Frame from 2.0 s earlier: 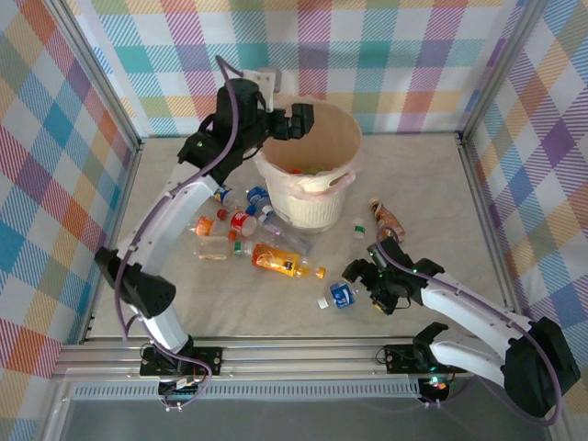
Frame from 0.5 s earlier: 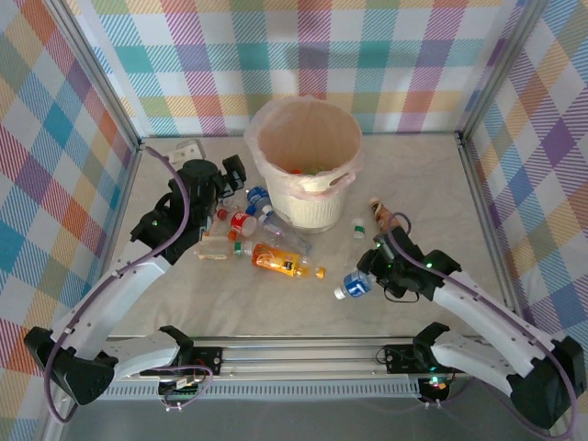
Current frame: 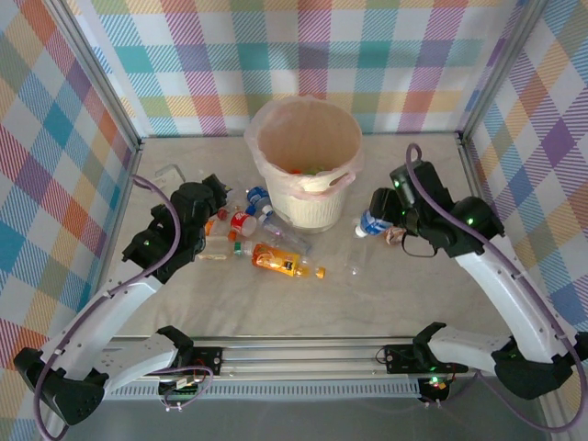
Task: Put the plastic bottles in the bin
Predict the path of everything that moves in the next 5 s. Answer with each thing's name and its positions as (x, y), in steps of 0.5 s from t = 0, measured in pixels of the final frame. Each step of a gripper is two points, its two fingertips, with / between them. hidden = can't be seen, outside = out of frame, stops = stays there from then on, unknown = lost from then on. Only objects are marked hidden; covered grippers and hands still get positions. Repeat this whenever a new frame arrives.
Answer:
blue-label water bottle with white cap: (379, 220) (370, 154) (342, 136) (313, 133) (301, 150) (296, 163) (292, 167) (288, 171) stops
robot's left gripper: (171, 199)/(206, 180) (165, 220)/(198, 199) (169, 224)/(201, 202) (177, 230)/(208, 209) (177, 231)/(208, 210) (177, 231)/(208, 210) (177, 234)/(208, 214) (177, 236)/(208, 216) (182, 239)/(211, 218) stops
robot's right gripper: (380, 201)/(406, 208) (372, 136)/(402, 136) (336, 97)/(363, 95) (311, 118)/(333, 117) (298, 136)/(318, 135) (291, 142)/(318, 142) (292, 135)/(321, 136) (312, 111)/(347, 111) (372, 147)/(411, 150) (388, 196)/(423, 204) (383, 215)/(415, 219)

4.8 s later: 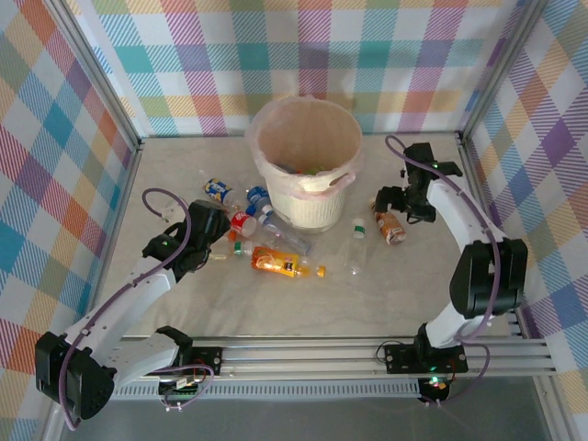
brown coffee bottle: (388, 222) (388, 222) (390, 222) (393, 221) (394, 220) (396, 206) (396, 168) (375, 122) (336, 101) (305, 117) (304, 135)
robot's right gripper: (383, 210)/(416, 216) (382, 216)/(412, 219) (379, 220)/(404, 222) (381, 221)/(401, 224) (382, 221)/(399, 224) (388, 201)/(404, 205) (387, 167)/(402, 171) (373, 113)/(383, 116) (323, 91)/(334, 94) (290, 121)/(302, 123) (293, 132)/(306, 133)

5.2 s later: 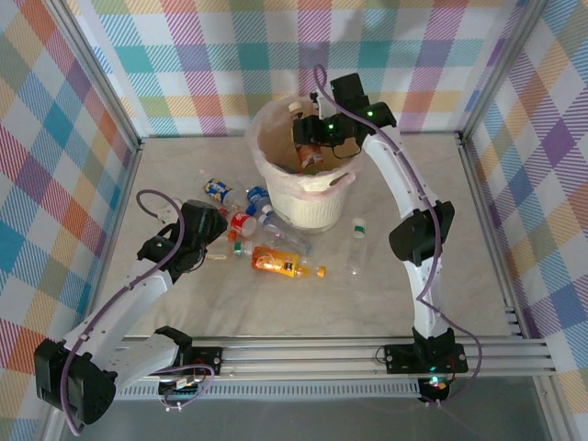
brown coffee bottle: (305, 139) (292, 158) (285, 163) stops
clear square bottle with green band: (223, 248) (223, 248) (223, 248) (223, 248) (223, 248) (223, 249) (220, 252) (211, 252) (200, 228) (189, 203) (206, 147)
robot's left gripper: (184, 240)/(212, 217) (183, 242)/(211, 219) (183, 244)/(211, 221) (191, 250)/(214, 224) (201, 257)/(221, 231) (203, 258)/(221, 231) (204, 265)/(222, 240) (201, 270)/(215, 249) (191, 268)/(204, 248) (175, 224)/(190, 206) (201, 146)/(218, 132)
robot's right gripper: (294, 138)/(307, 138) (289, 145)/(310, 146) (287, 142)/(315, 142) (316, 124)/(350, 122) (379, 170)/(415, 176) (385, 198)/(419, 208) (385, 200)/(419, 211) (383, 203)/(416, 215) (384, 209)/(417, 221) (383, 217)/(415, 230) (381, 217)/(413, 230)

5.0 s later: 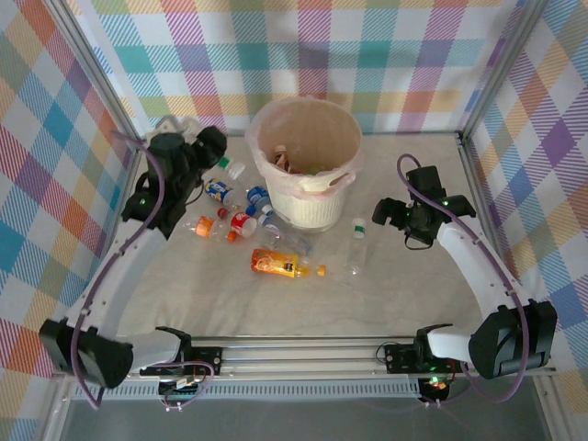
clear square bottle with green band: (206, 147) (280, 93) (312, 119) (312, 138) (312, 157) (311, 162) stops
clear slim bottle with green band: (356, 250) (356, 250) (356, 250) (356, 250) (356, 250) (356, 250) (356, 250) (356, 250) (358, 250) (361, 246) (361, 209)
robot's left gripper: (200, 148)/(217, 133) (271, 86)/(292, 83) (309, 112)/(329, 118) (303, 126)/(327, 139) (301, 123)/(330, 138) (288, 100)/(322, 115) (234, 130)/(274, 138) (186, 168)/(226, 159) (161, 212)/(194, 189) (164, 232)/(195, 210) (173, 241)/(202, 219)
robot's right gripper: (381, 217)/(413, 230) (377, 224)/(407, 239) (372, 231)/(401, 247) (366, 236)/(393, 254) (361, 238)/(387, 255) (352, 244)/(380, 258) (342, 244)/(372, 255) (341, 248)/(368, 256) (344, 253)/(368, 260) (350, 251)/(365, 256) (362, 240)/(379, 245)

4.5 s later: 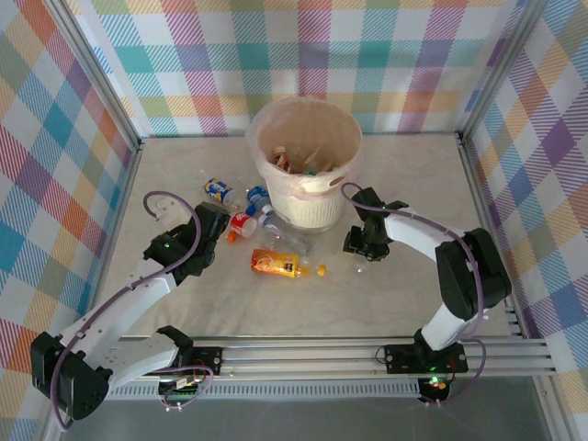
clear slim bottle with green band: (361, 246) (361, 209) (361, 171) (358, 141) (343, 140) (328, 138) (320, 146) (322, 162) stops
robot's left gripper: (164, 232)/(195, 210) (173, 241)/(202, 219) (177, 244)/(204, 221) (178, 245)/(205, 222) (180, 246)/(206, 223) (181, 247)/(207, 224) (183, 247)/(209, 224) (181, 249)/(207, 225) (185, 242)/(209, 219) (186, 236)/(208, 213) (192, 235)/(211, 215)
robot's right gripper: (350, 251)/(365, 255) (362, 240)/(379, 244) (366, 202)/(384, 205) (339, 140)/(356, 140) (314, 127)/(330, 127) (317, 147)/(333, 145) (311, 148)/(336, 144) (307, 138)/(339, 133) (337, 133)/(375, 129) (373, 177)/(412, 179) (373, 193)/(410, 200)

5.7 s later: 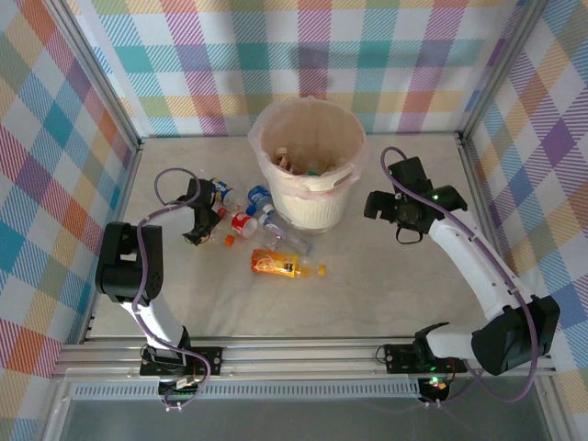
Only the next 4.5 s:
clear bottle with orange cap and label: (208, 230) (200, 212) (199, 186) (230, 129) (290, 105) (297, 126) (303, 146) (306, 159) stops
robot's left gripper: (196, 235)/(209, 221) (190, 228)/(201, 215) (184, 189)/(196, 175) (220, 120)/(235, 109) (279, 96)/(298, 92) (304, 114)/(324, 120) (297, 127)/(327, 141) (300, 116)/(331, 130) (272, 111)/(308, 121) (200, 171)/(238, 163)
robot's right gripper: (374, 208)/(409, 218) (376, 216)/(411, 226) (377, 228)/(411, 239) (377, 232)/(409, 244) (375, 233)/(407, 245) (375, 230)/(408, 241) (376, 227)/(409, 238) (378, 220)/(411, 229) (354, 227)/(387, 228) (309, 254)/(343, 242)

